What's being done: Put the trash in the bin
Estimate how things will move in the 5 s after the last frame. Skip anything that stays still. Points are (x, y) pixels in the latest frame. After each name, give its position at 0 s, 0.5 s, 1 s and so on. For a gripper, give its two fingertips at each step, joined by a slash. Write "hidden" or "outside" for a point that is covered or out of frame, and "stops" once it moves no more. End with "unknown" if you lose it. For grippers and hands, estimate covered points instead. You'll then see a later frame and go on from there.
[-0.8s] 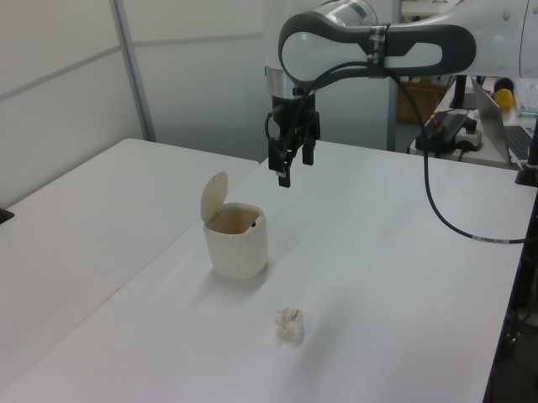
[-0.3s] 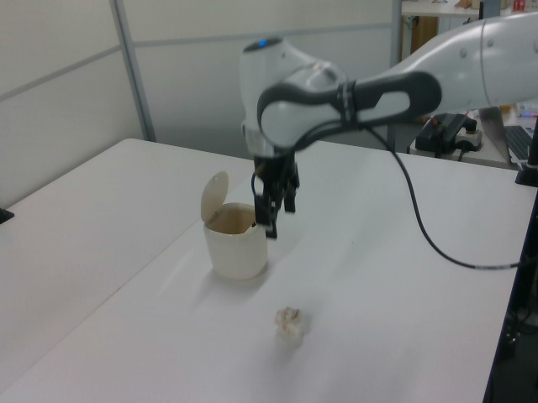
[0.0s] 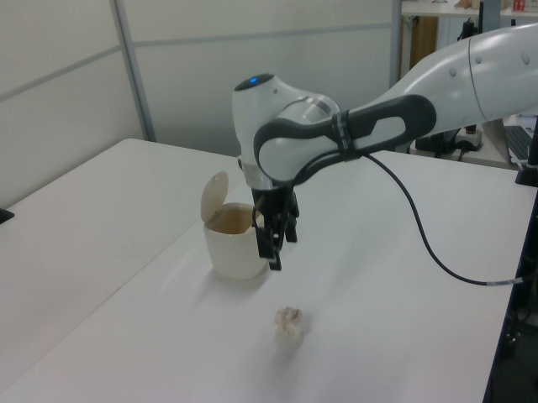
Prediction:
crumpled white tissue: (289, 323) (289, 323) (289, 323) (284, 317) (274, 247) (250, 196) (238, 217) hidden hidden hidden hidden
gripper: (293, 243)/(278, 269) (295, 289)/(287, 319) (295, 303)/(289, 333) (293, 313)/(291, 327) (282, 217)/(277, 228) (256, 188)/(248, 197) (244, 192)/(233, 202) (248, 181)/(226, 198) (276, 164)/(253, 181) (317, 152)/(295, 170) (319, 152)/(298, 171)

